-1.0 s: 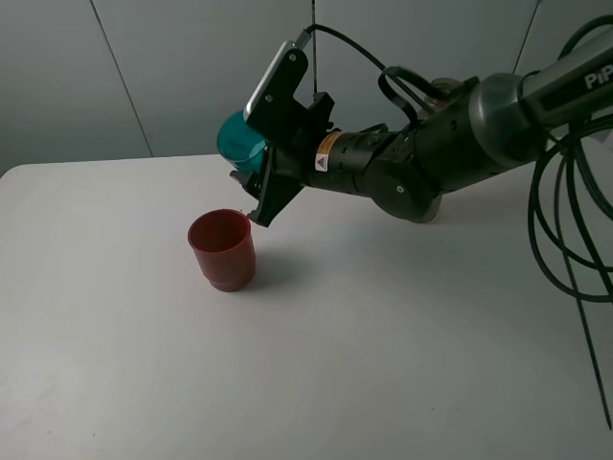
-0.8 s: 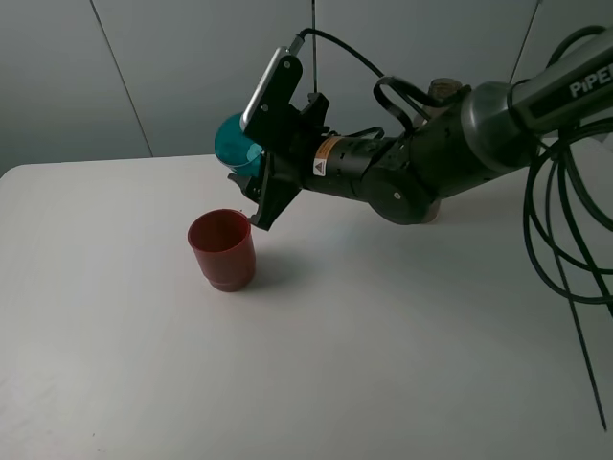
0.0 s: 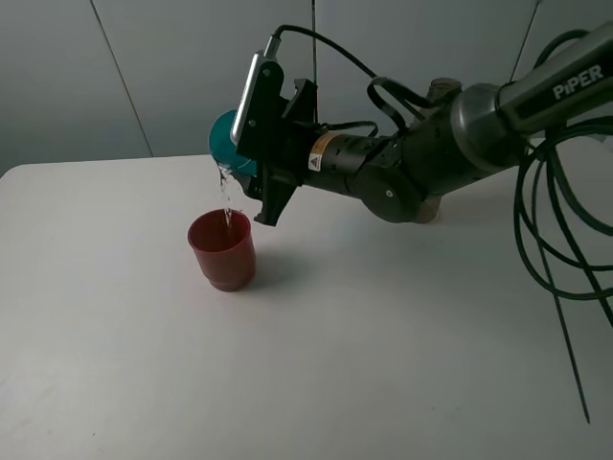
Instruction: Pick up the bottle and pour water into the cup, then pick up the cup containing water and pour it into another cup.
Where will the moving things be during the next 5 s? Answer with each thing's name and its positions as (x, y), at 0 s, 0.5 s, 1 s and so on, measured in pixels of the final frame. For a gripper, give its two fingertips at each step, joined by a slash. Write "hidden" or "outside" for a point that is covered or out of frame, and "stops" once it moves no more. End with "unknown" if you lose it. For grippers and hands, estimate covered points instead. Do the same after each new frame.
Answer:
teal translucent cup: (238, 147) (235, 152) (233, 155) (233, 157) (232, 159) (231, 161) (229, 163) (229, 164) (229, 165) (242, 170) (266, 179)
black robot gripper: (231, 173)/(250, 131) (233, 180)/(244, 133) (235, 184)/(239, 134) (238, 185)/(235, 135) (240, 185)/(231, 136) (241, 184)/(225, 140) (242, 184)/(219, 143) (242, 185)/(218, 144) (242, 186)/(218, 145) (247, 189)/(236, 152) (257, 193)/(270, 165)

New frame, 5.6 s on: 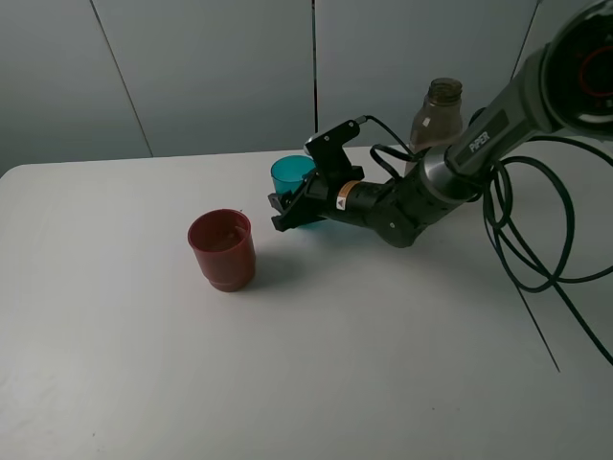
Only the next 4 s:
black robot gripper: (270, 198)/(314, 181) (260, 173)/(311, 153) (259, 150)/(317, 131) (329, 172)/(399, 159) (397, 205)/(476, 195) outside outside outside outside

